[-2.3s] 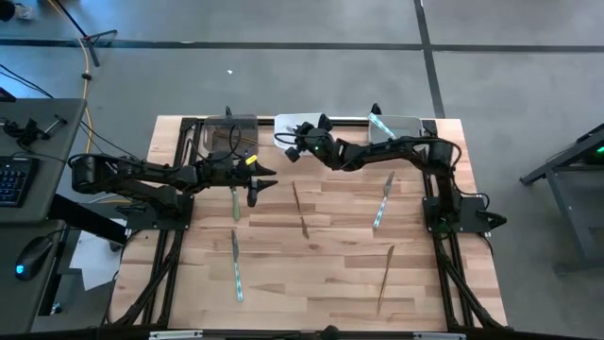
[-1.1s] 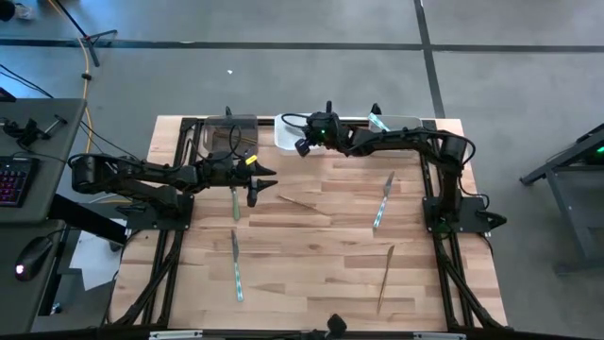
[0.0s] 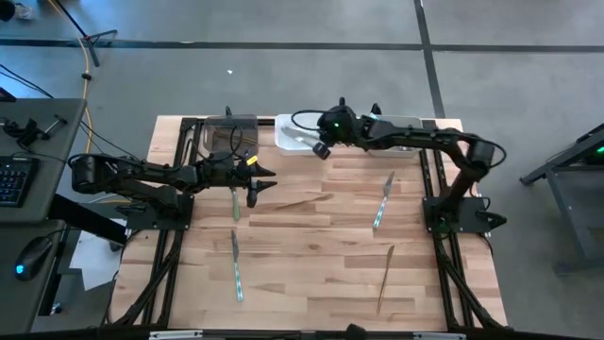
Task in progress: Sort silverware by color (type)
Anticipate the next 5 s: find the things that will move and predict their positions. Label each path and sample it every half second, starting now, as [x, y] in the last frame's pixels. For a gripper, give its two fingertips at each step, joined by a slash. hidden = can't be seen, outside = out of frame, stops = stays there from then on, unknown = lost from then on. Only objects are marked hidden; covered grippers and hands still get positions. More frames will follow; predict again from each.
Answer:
knife with blue patterned handle: [237, 265] [237, 265] [237, 265] [237, 265] [237, 265] [237, 265] [234, 264] [250, 253] [265, 238] [272, 221] [278, 204]
robot's left gripper: [276, 175]/[277, 183] [275, 184]/[275, 191] [267, 209]/[267, 215] [252, 246]/[249, 253] [242, 274]/[236, 283] [242, 274]/[235, 282] [240, 278]/[238, 279] [262, 266]/[261, 267] [284, 218]/[284, 219] [283, 203]/[283, 204] [282, 201]/[282, 203]
robot's right gripper: [318, 133]/[320, 129] [331, 163]/[331, 162] [333, 191]/[333, 191] [333, 200]/[333, 200] [333, 200]/[333, 200] [333, 200]/[333, 200] [333, 200]/[333, 200] [332, 199]/[332, 198] [316, 206]/[317, 199] [288, 210]/[291, 198] [277, 205]/[279, 197]

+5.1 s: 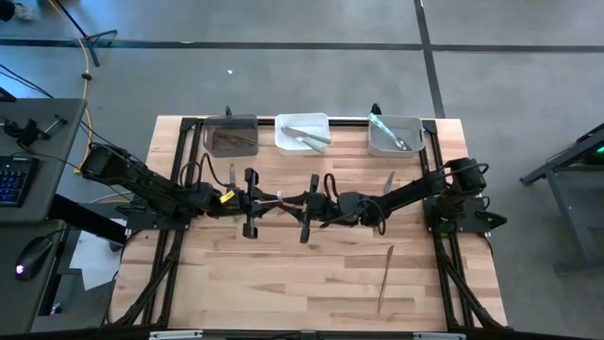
slim gold knife: [304, 200] [304, 200] [304, 200] [304, 200] [304, 200] [304, 200] [304, 200] [304, 200] [304, 200] hidden [336, 221]
knife with blue patterned handle: [279, 201] [297, 185] [346, 136] [372, 127] [390, 129] [390, 130] stops
robot's left gripper: [282, 200]/[282, 202] [281, 195]/[281, 206] [277, 195]/[277, 206] [277, 195]/[277, 206] [277, 195]/[277, 206] [277, 195]/[277, 206] [277, 196]/[278, 207] [279, 194]/[280, 204] [274, 202]/[276, 211] [282, 206]/[284, 213] [284, 217]/[284, 217]
robot's right gripper: [278, 203]/[278, 200] [290, 189]/[290, 188] [354, 133]/[354, 133] [383, 120]/[383, 120] [388, 127]/[388, 127] [389, 128]/[389, 128] [391, 132]/[392, 130] [375, 131]/[380, 124] [350, 159]/[353, 152] [343, 169]/[345, 162] [341, 179]/[344, 171]

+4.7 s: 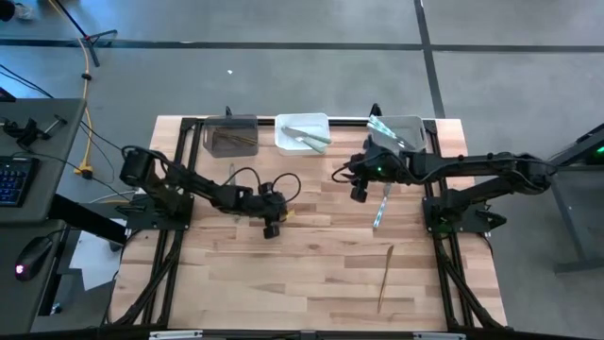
slim gold knife: hidden [336, 221] [333, 232] [334, 235] [336, 238] [338, 231] [340, 227] [291, 209] [286, 206] [281, 203] [281, 201]
robot's left gripper: [282, 212]/[283, 214] [293, 221]/[293, 221] [297, 218]/[297, 218] [294, 220]/[294, 220] [283, 217]/[283, 217] [283, 219]/[283, 219] [283, 221]/[283, 222] [275, 215]/[274, 221] [278, 206]/[278, 218] [284, 197]/[284, 210] [290, 196]/[291, 202]
robot's right gripper: [342, 174]/[344, 166] [336, 190]/[338, 182] [326, 224]/[327, 213] [322, 230]/[323, 224] [316, 227]/[319, 220] [321, 221]/[322, 220] [309, 216]/[309, 216] [296, 208]/[296, 208] [277, 202]/[277, 202] [281, 200]/[281, 200] [281, 198]/[281, 198]

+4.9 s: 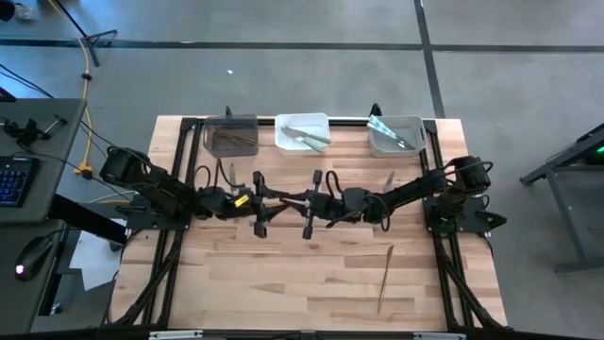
slim gold knife: [281, 202] [282, 199] hidden hidden hidden hidden [234, 140] stops
robot's left gripper: [290, 195]/[291, 205] [287, 195]/[287, 196] [252, 172]/[252, 174] [246, 149]/[245, 150] [241, 141]/[241, 142] [243, 137]/[241, 141] [247, 140]/[247, 142] [277, 186]/[277, 186] [287, 211]/[287, 211] [291, 216]/[291, 216] [291, 215]/[291, 215]
robot's right gripper: [281, 198]/[281, 198] [282, 195]/[282, 195] [296, 187]/[298, 182] [300, 196]/[300, 196] [300, 196]/[300, 196] [300, 196]/[300, 196] [311, 201]/[311, 201] [351, 218]/[351, 218] [378, 230]/[378, 225] [380, 220]/[378, 210] [382, 219]/[378, 210]

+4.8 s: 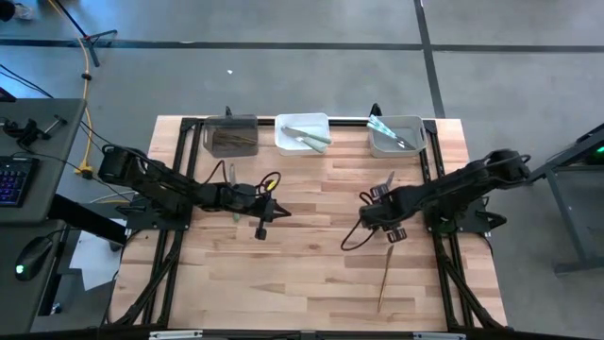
knife with blue patterned handle: [384, 199] [386, 200] [389, 201] hidden [392, 135] stops
robot's left gripper: [291, 215]/[291, 215] [291, 216]/[291, 216] [291, 216]/[291, 216] [291, 216]/[291, 216] [291, 216]/[291, 216] [291, 215]/[291, 216] [291, 216]/[291, 216] [291, 215]/[291, 216] [286, 220]/[286, 220] [245, 225]/[244, 226] [238, 214]/[233, 221]
robot's right gripper: [382, 220]/[379, 211] [379, 219]/[376, 210] [376, 213]/[376, 213] [370, 171]/[370, 170] [371, 120]/[371, 119] [380, 126]/[380, 126] [382, 127]/[385, 123] [378, 144]/[380, 140] [360, 196]/[360, 195] [319, 223]/[319, 223] [307, 234]/[307, 234]

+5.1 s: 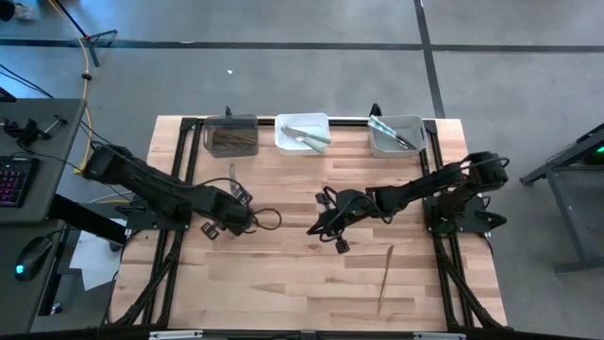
green-handled knife: [234, 192] [228, 194] [226, 194] hidden hidden hidden hidden hidden hidden hidden [302, 139]
robot's left gripper: [238, 212]/[232, 218] [237, 208]/[232, 212] [238, 207]/[236, 209] [250, 211]/[250, 211] [255, 213]/[254, 214] [258, 210]/[254, 217] [257, 214]/[256, 216] [269, 205]/[269, 206] [300, 174]/[300, 175] [321, 141]/[321, 142] [320, 137]/[320, 138]
robot's right gripper: [308, 234]/[308, 234] [309, 234]/[309, 234] [309, 234]/[309, 234] [316, 231]/[316, 231] [318, 232]/[318, 232] [318, 232]/[318, 232] [318, 233]/[318, 233] [323, 229]/[323, 229] [339, 222]/[339, 222] [343, 225]/[343, 225] [343, 225]/[343, 225]

